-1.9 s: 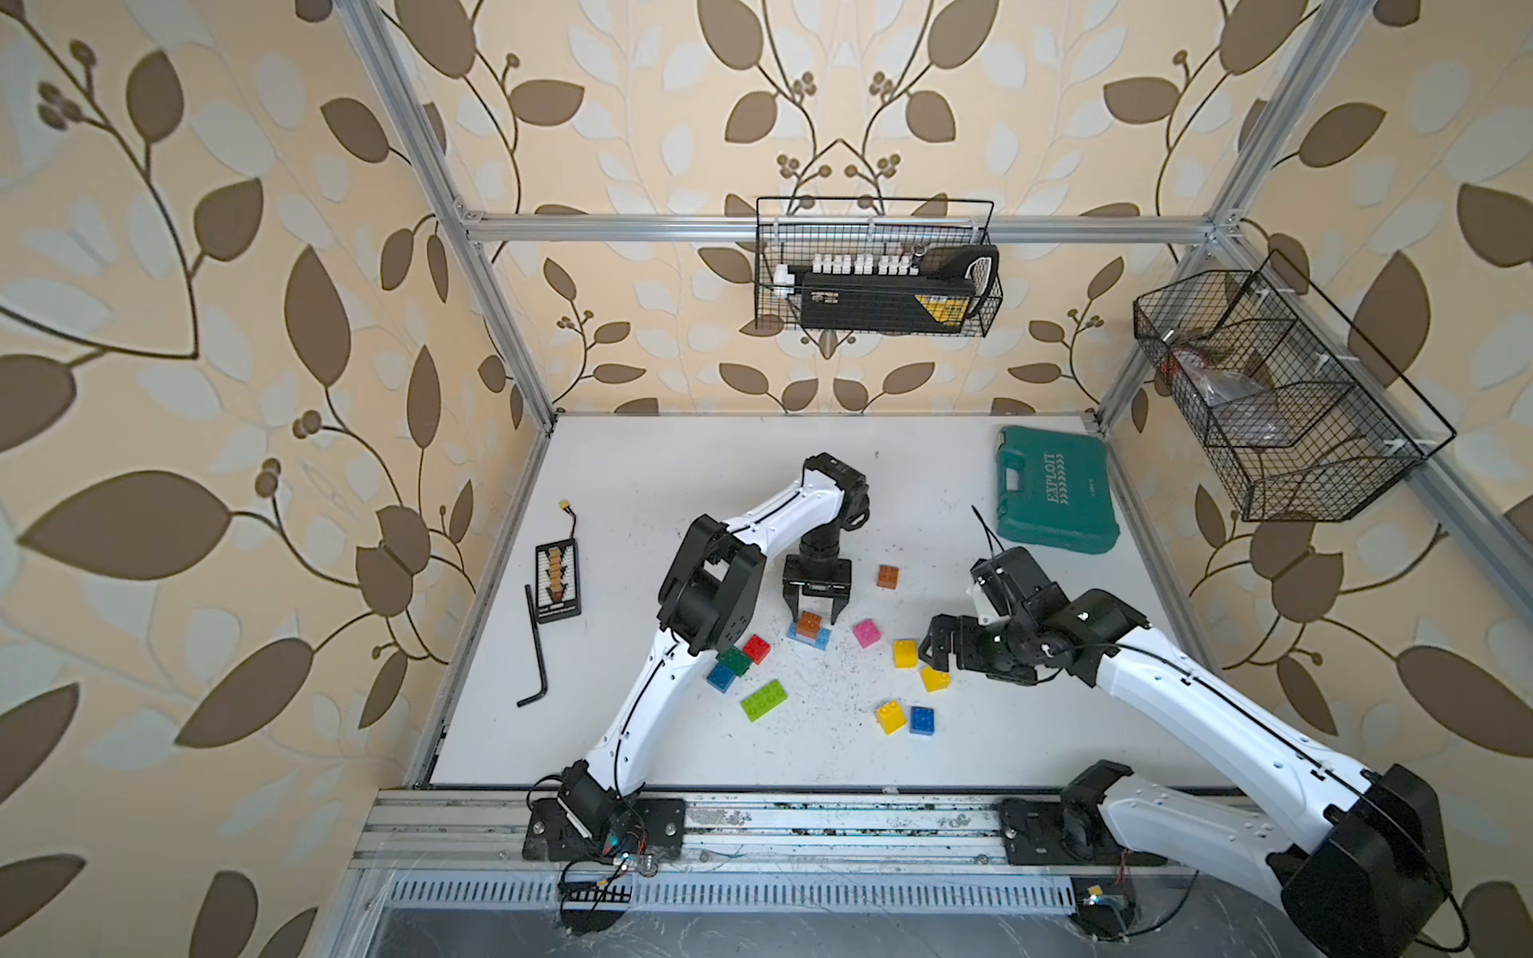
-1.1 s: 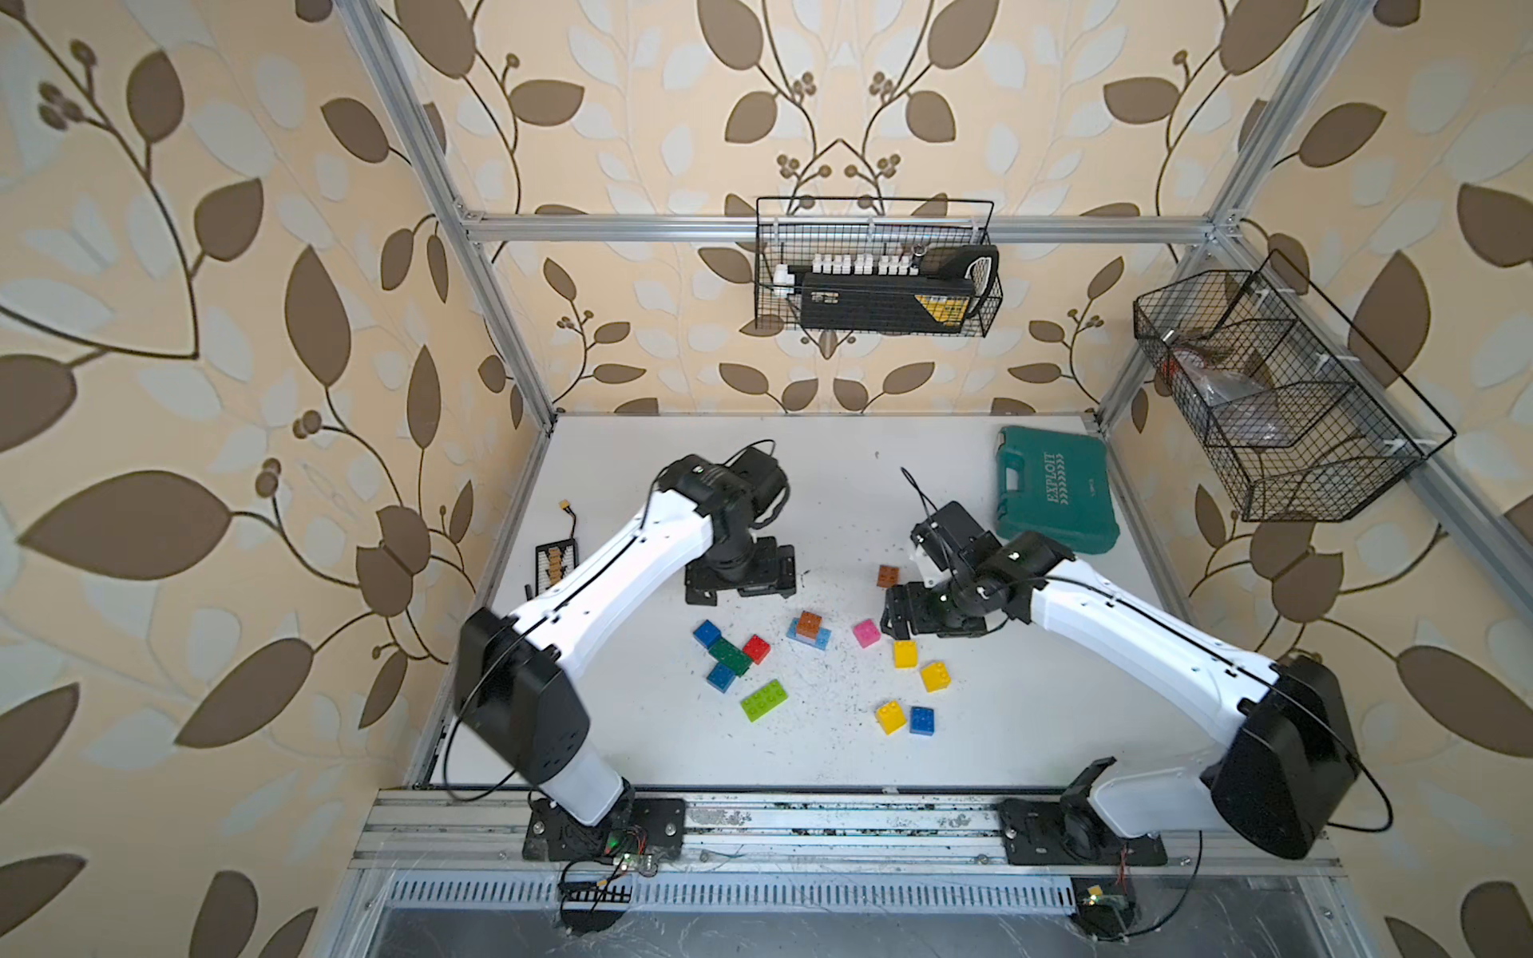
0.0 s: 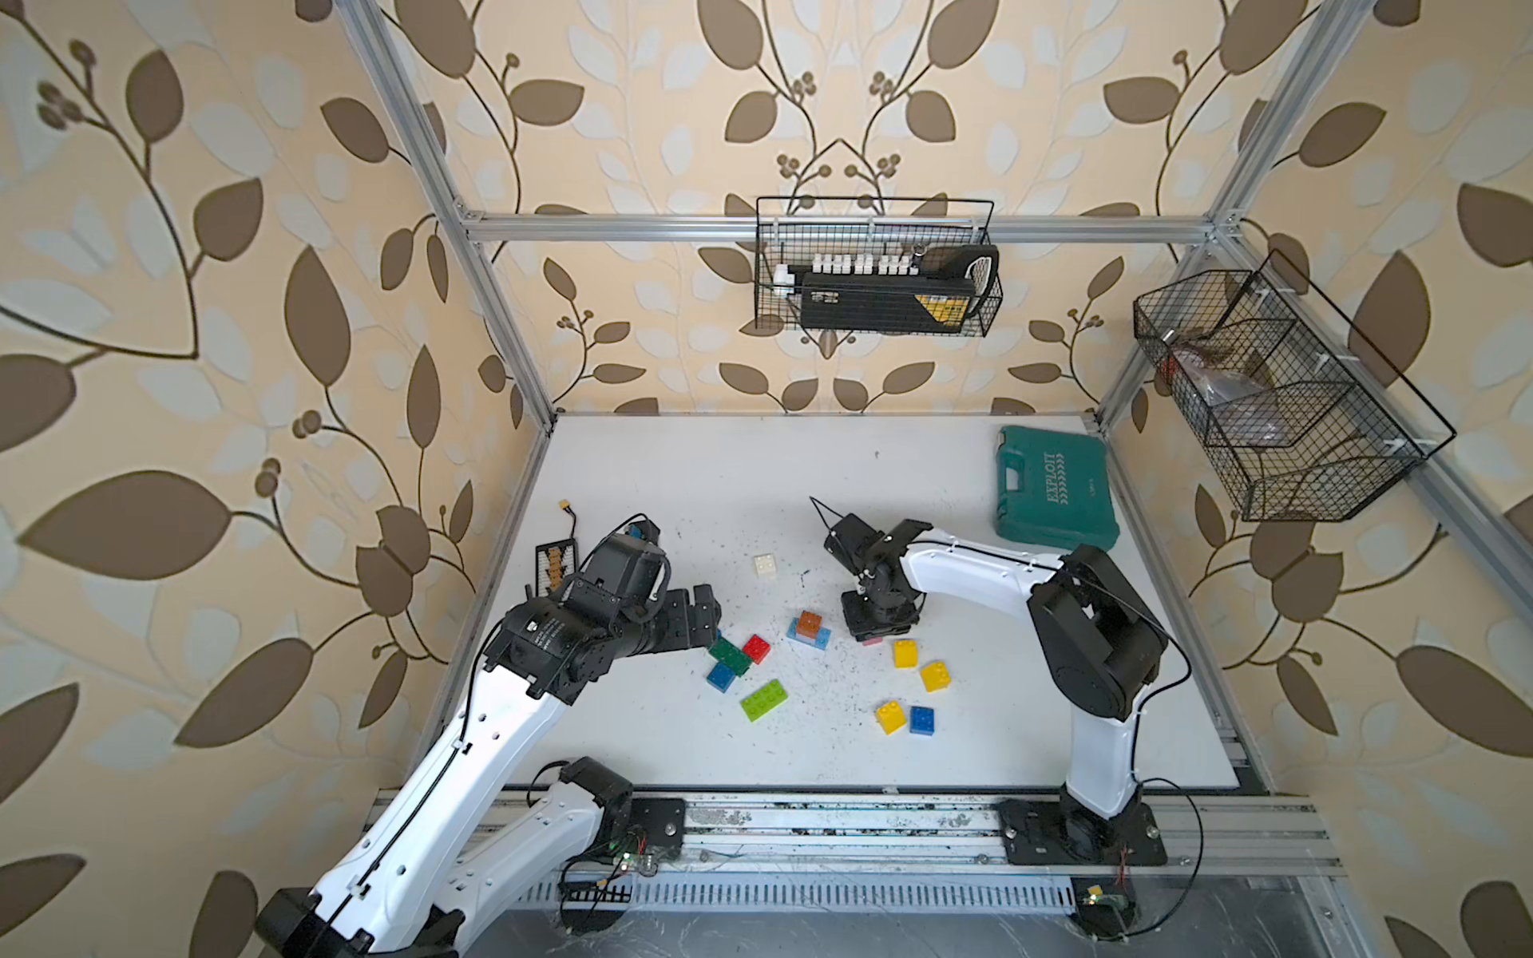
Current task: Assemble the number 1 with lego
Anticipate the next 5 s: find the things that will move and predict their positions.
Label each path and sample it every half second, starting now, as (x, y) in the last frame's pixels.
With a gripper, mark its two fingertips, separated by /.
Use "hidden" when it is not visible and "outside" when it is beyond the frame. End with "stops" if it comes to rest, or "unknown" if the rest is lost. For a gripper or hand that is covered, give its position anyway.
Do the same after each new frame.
pink square brick: (867, 632) (855, 623) (812, 623) (809, 621) (807, 622) (807, 623) (809, 623) (812, 619) (818, 618) stops
robot's right gripper: (858, 636)/(880, 632) (843, 622)/(862, 623) (802, 620)/(822, 624) (792, 613)/(810, 620) (798, 615)/(816, 622) (803, 614)/(820, 622) (802, 615)/(820, 621) (805, 614)/(823, 619) (811, 616)/(830, 615) (812, 616)/(831, 613) (812, 623)/(856, 621)

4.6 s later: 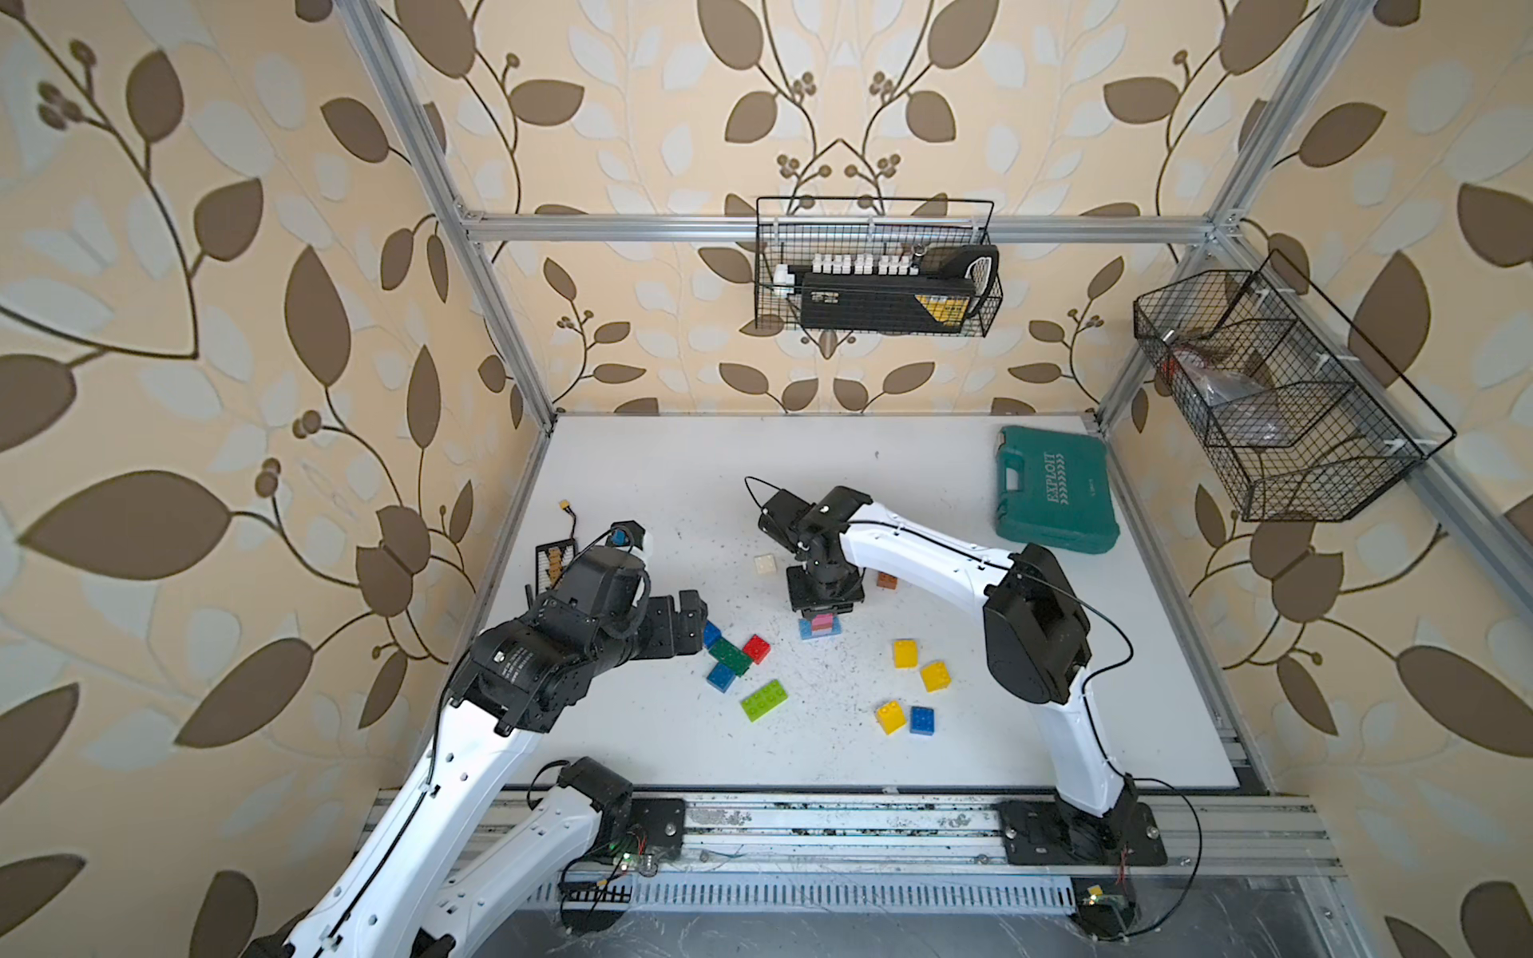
robot's right gripper: (813, 616)/(831, 613) (811, 614)/(859, 614) (876, 656)/(923, 655) (879, 718)/(920, 703) (875, 718)/(907, 703) (875, 717)/(897, 708) (858, 691)/(879, 694) (838, 700)/(883, 682) (851, 721)/(878, 681) (851, 713)/(874, 672) (859, 676)/(886, 648)

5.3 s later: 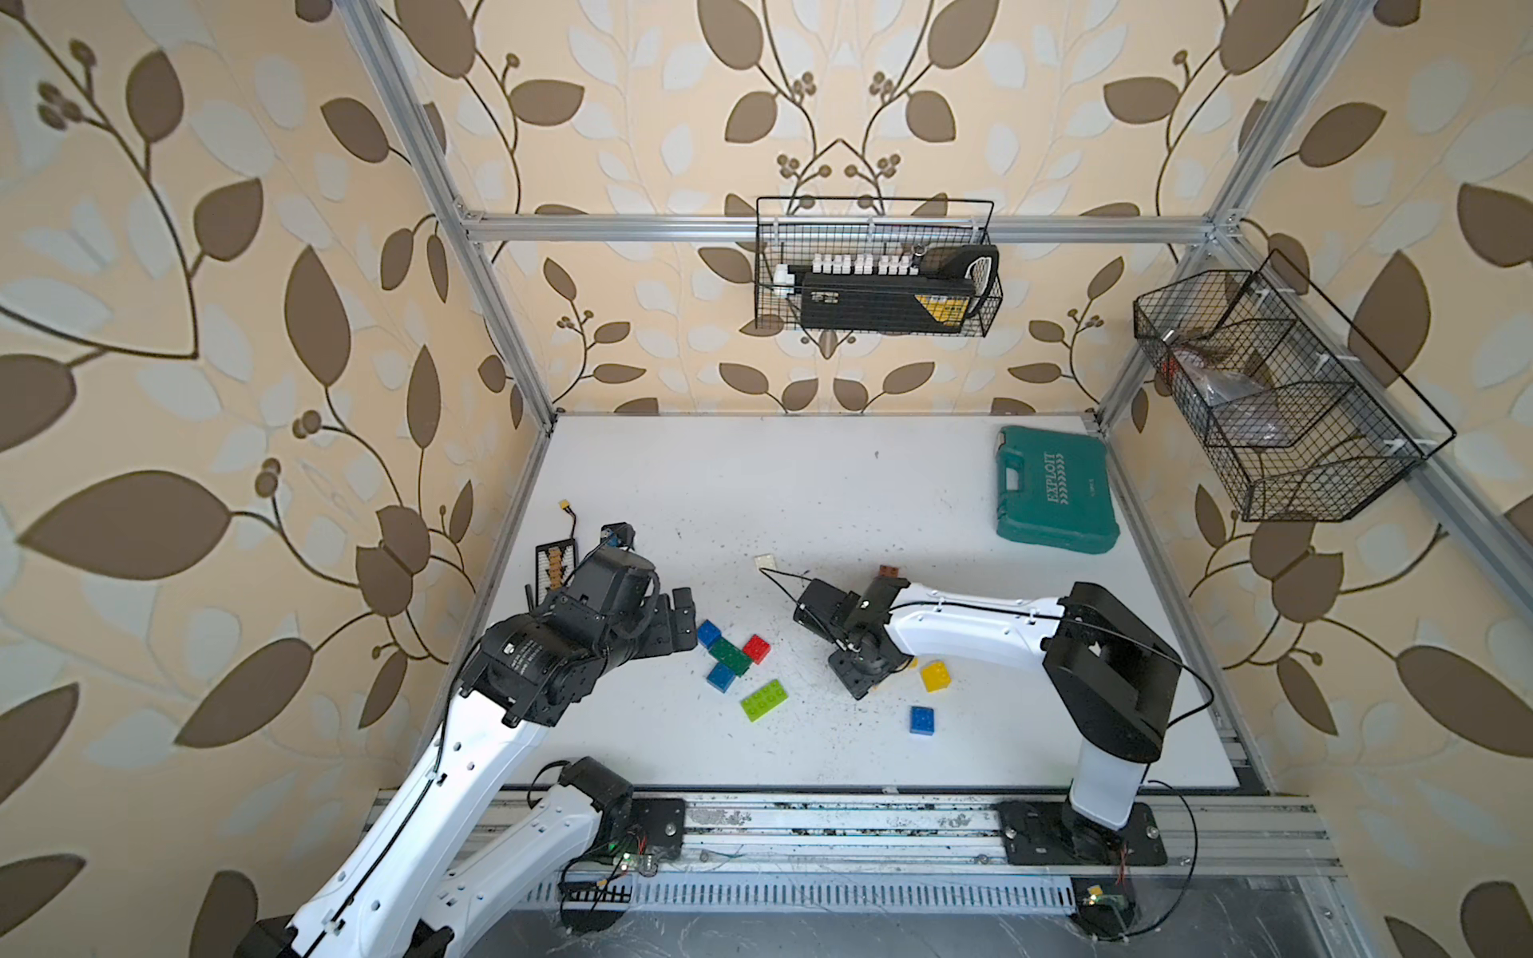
robot's right gripper: (854, 680)/(883, 657) (860, 687)/(889, 667) (863, 686)/(889, 669) (866, 689)/(886, 675) (878, 685)/(897, 677) (860, 613)/(880, 611) (832, 604)/(851, 601) stops

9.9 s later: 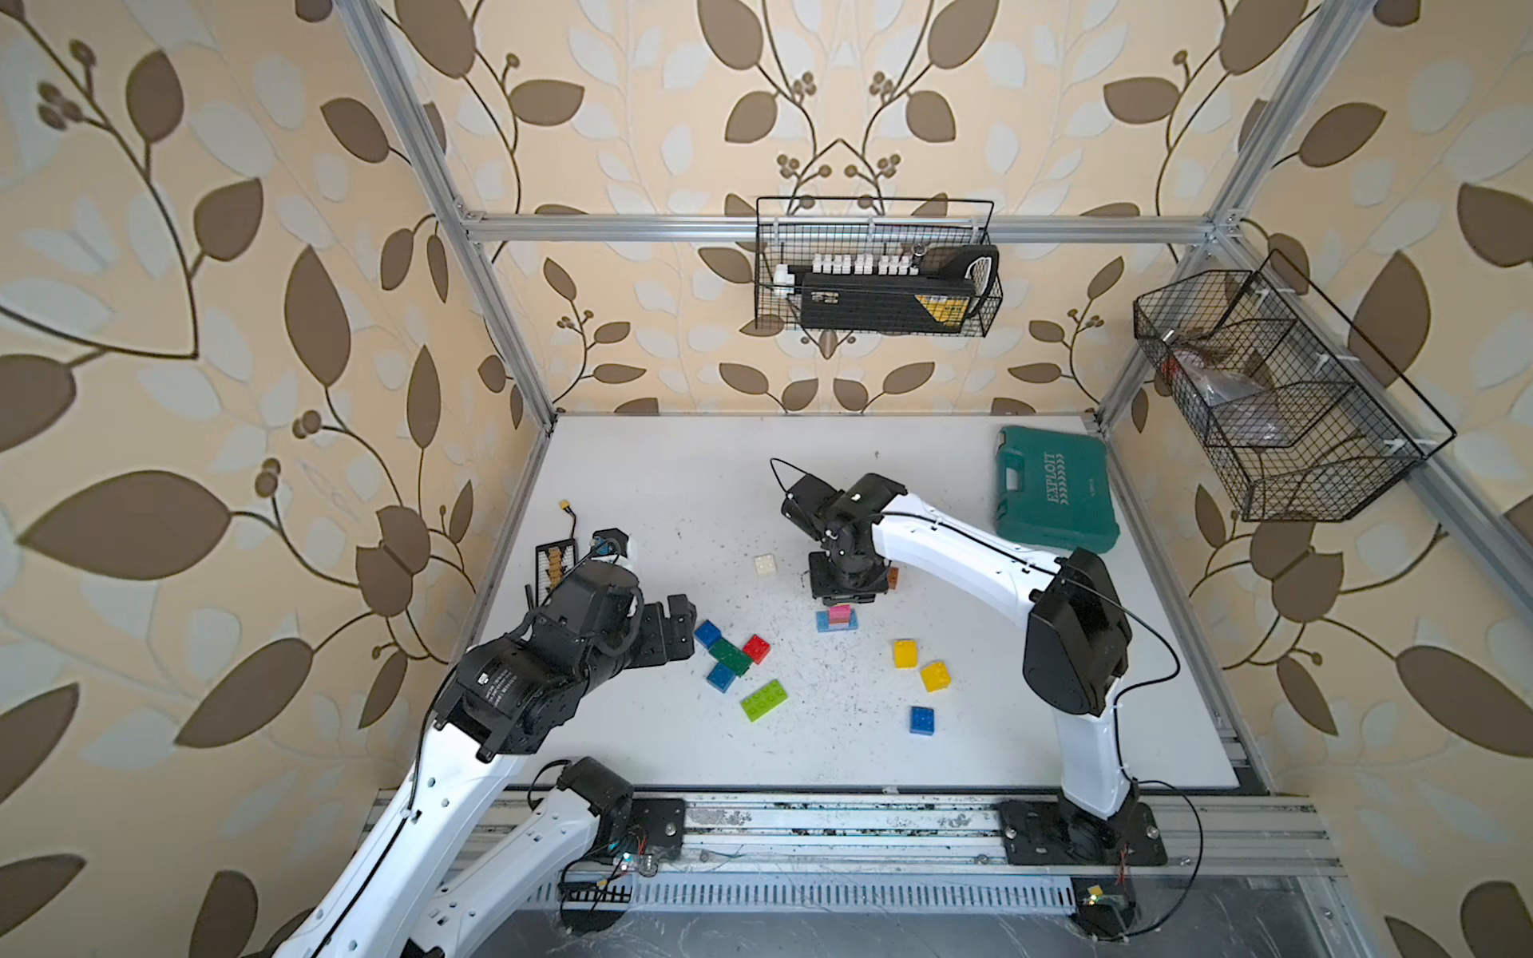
yellow square brick: hidden hidden hidden (846, 690) (843, 690) (841, 690) (841, 690) (841, 690) (845, 690) (849, 668) (846, 618)
robot's right gripper: (831, 601)/(849, 600) (845, 668)/(865, 666) (819, 697)/(857, 697) (828, 694)/(865, 690) (825, 686)/(856, 682) (826, 684)/(851, 682) (824, 682)/(851, 680) (824, 683)/(853, 680) (828, 687)/(849, 685) (840, 674)/(861, 673) (839, 595)/(860, 597)

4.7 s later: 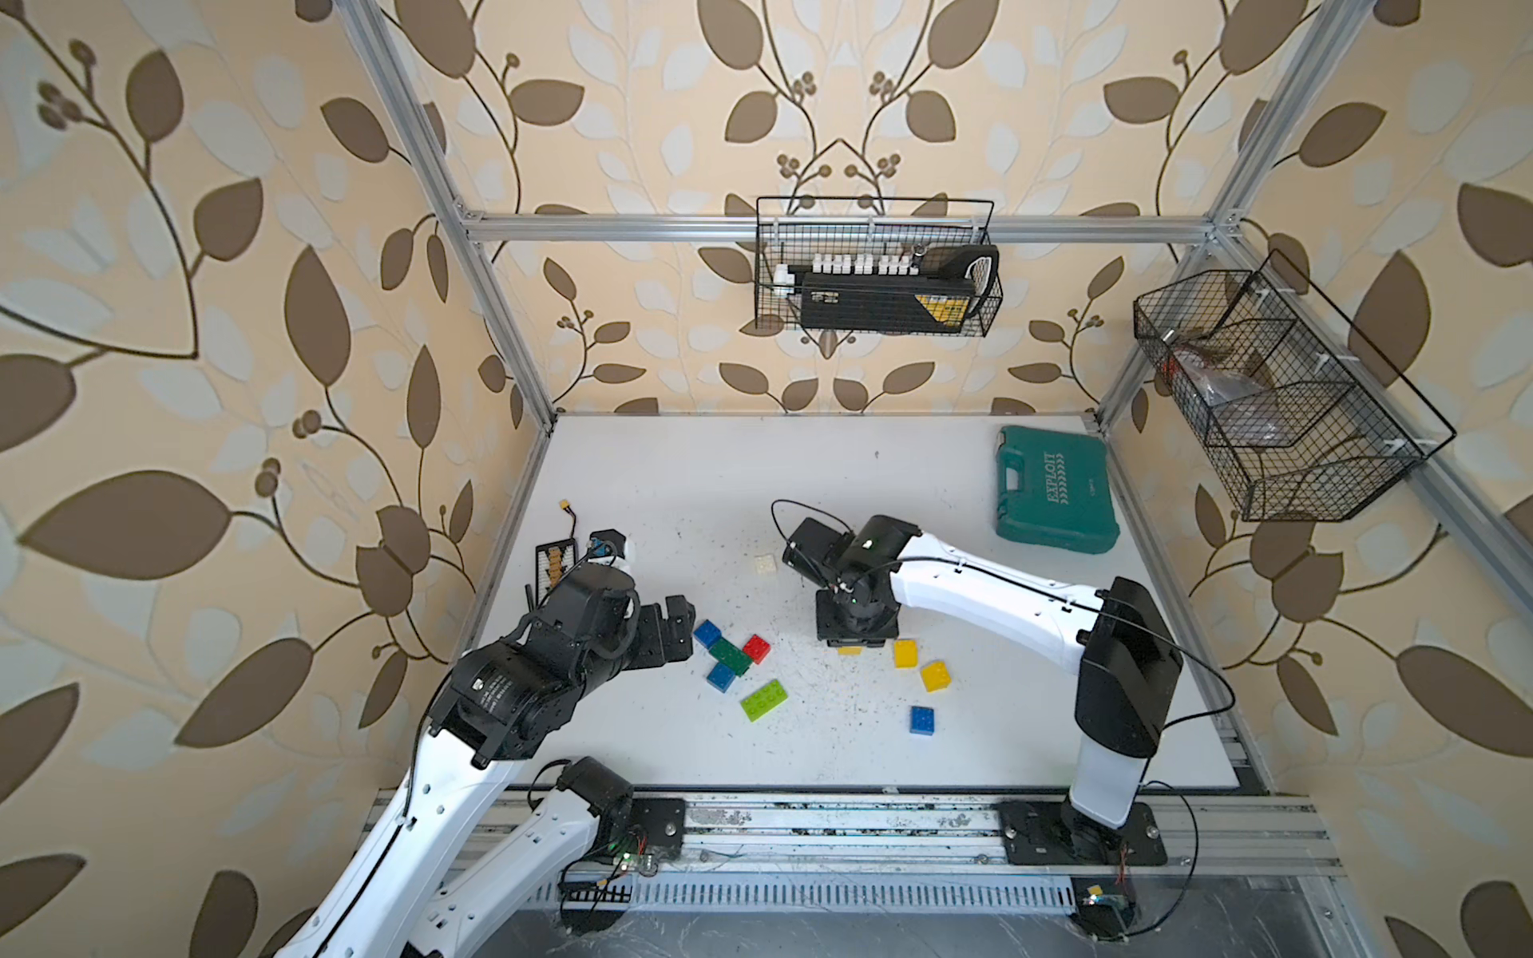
yellow square brick: (850, 647) (843, 599) stops
robot's right gripper: (837, 639)/(858, 639) (835, 593)/(855, 594) (834, 589)/(853, 590) (828, 588)/(848, 589) (833, 583)/(852, 584) (833, 582)/(852, 584) (832, 573)/(852, 575) (838, 570)/(857, 572) (833, 577)/(852, 579) stops

